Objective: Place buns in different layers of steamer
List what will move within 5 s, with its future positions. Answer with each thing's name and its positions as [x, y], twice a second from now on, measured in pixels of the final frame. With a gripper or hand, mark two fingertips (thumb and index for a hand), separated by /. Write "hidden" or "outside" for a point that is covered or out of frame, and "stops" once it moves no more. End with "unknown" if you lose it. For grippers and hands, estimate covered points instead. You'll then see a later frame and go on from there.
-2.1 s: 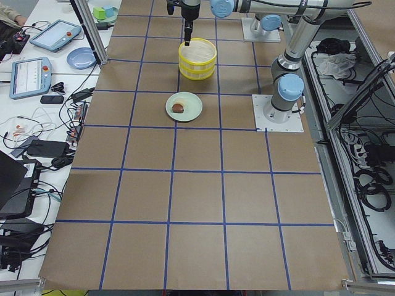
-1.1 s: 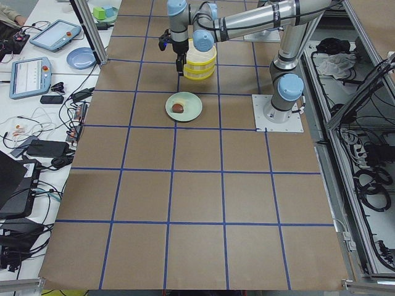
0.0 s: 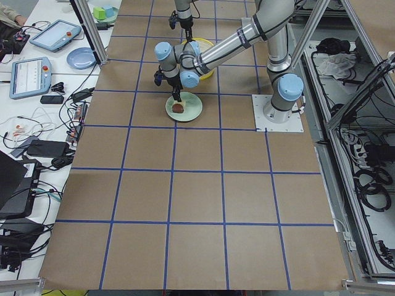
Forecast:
yellow steamer upper layer: [197, 54] [193, 39] [189, 24] [187, 14] [187, 10] stops
yellow steamer base layer: [197, 65] [194, 64] [191, 63] stops
white bun: [180, 102] [180, 102] [180, 102] [180, 102] [180, 102] [180, 101] [178, 98] [177, 85] [181, 61] [184, 56] [186, 56]
robot's left gripper: [180, 101]/[182, 90] [178, 100]/[180, 89] [178, 103]/[180, 92] [178, 104]/[180, 93] [178, 103]/[180, 92] [179, 103]/[180, 94] [179, 99]/[179, 98] [173, 85]/[173, 84] [180, 58]/[180, 58] [186, 52]/[186, 51] [188, 56]/[188, 54]
robot's right gripper: [192, 48]/[192, 41] [191, 39]/[191, 38] [188, 19]/[188, 18] [185, 1]/[185, 0] stops

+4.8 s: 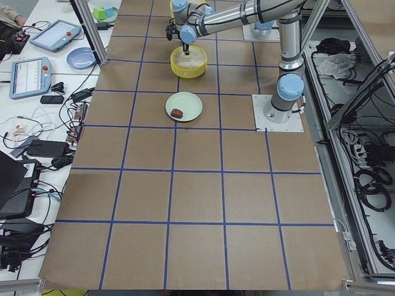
yellow steamer upper layer: [188, 9] [187, 14] [187, 19] [187, 24] [187, 34] [188, 45] [188, 52] stops
brown bun: [177, 113] [177, 113] [177, 113] [177, 113] [177, 113] [177, 113] [176, 113] [173, 110] [170, 106] [174, 77] [181, 54]
robot's left gripper: [188, 55]/[188, 54] [188, 58]/[188, 50] [180, 64]/[183, 53] [168, 89]/[172, 77] [168, 107]/[173, 94] [176, 114]/[180, 100] [178, 116]/[181, 103] [178, 115]/[179, 110] [170, 108]/[170, 106] [169, 79]/[169, 78] [184, 55]/[184, 53]
robot's right gripper: outside [186, 0]/outside [187, 1]/[187, 0] [188, 13]/[188, 12] [187, 34]/[187, 33] [188, 43]/[188, 42] [189, 43]/[189, 42] [188, 42]/[188, 41] [188, 42]/[188, 41] [189, 43]/[189, 40] [189, 32]/[189, 22]

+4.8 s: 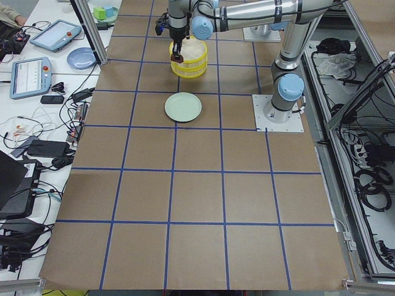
brown bun: [177, 59] [188, 47] [193, 44] [192, 46] [192, 47] [192, 49] [192, 51] stops
human hand: [25, 20]/[23, 26] [25, 20]/[23, 26] outside outside outside outside outside [10, 3]/[13, 9] [10, 3]/[12, 11] [9, 4]/[11, 12] [7, 3]/[9, 9]
robot's left gripper: [178, 60]/[178, 59] [190, 48]/[191, 47] [195, 44]/[195, 43] [192, 46]/[192, 45] [193, 49]/[193, 47] [193, 52]/[193, 43] [189, 52]/[190, 40] [183, 53]/[185, 41] [186, 47]/[187, 35] stops
robot's right gripper: [188, 40]/[189, 32] [190, 15]/[191, 6] outside stops

